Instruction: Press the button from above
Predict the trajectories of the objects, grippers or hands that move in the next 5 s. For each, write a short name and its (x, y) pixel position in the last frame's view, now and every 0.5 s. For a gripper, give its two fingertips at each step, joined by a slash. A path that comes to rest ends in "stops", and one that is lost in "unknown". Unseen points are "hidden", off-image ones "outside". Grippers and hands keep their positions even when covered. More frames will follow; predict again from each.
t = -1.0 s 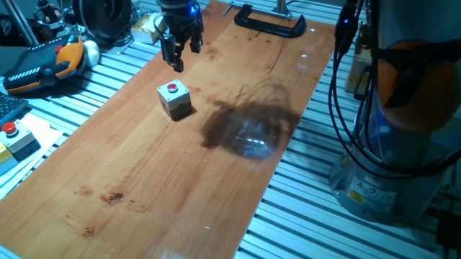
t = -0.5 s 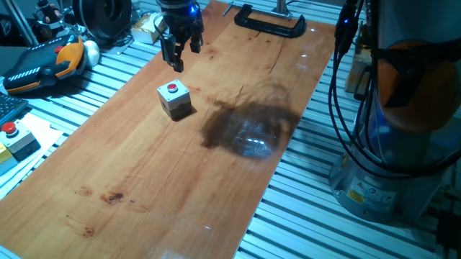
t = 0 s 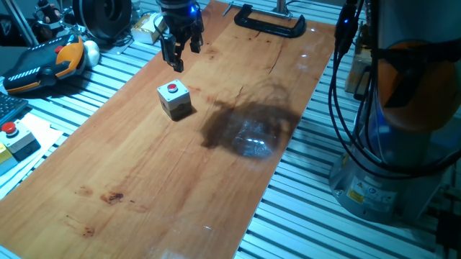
gripper: (179, 70)/(196, 51) (183, 70)/(194, 55) (188, 66)/(191, 61) (190, 64)/(190, 64) (190, 64)/(190, 64) (190, 64)/(190, 64) (189, 64)/(189, 64) (189, 64)/(189, 64) (176, 66)/(183, 58) (172, 70)/(180, 60) (173, 76)/(181, 63)

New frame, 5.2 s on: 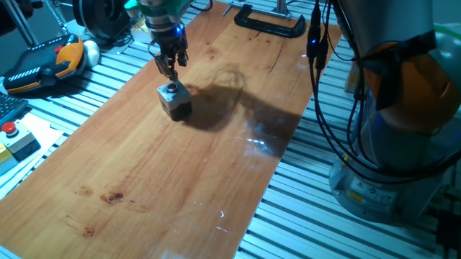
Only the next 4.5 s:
gripper: (174, 78)/(182, 65) (171, 81)/(180, 68) (171, 83)/(180, 69) (172, 85)/(182, 72) (173, 86)/(182, 73) (173, 88)/(182, 74) (174, 86)/(183, 72) (168, 77)/(178, 64) (171, 68)/(176, 62) (177, 67)/(177, 67)

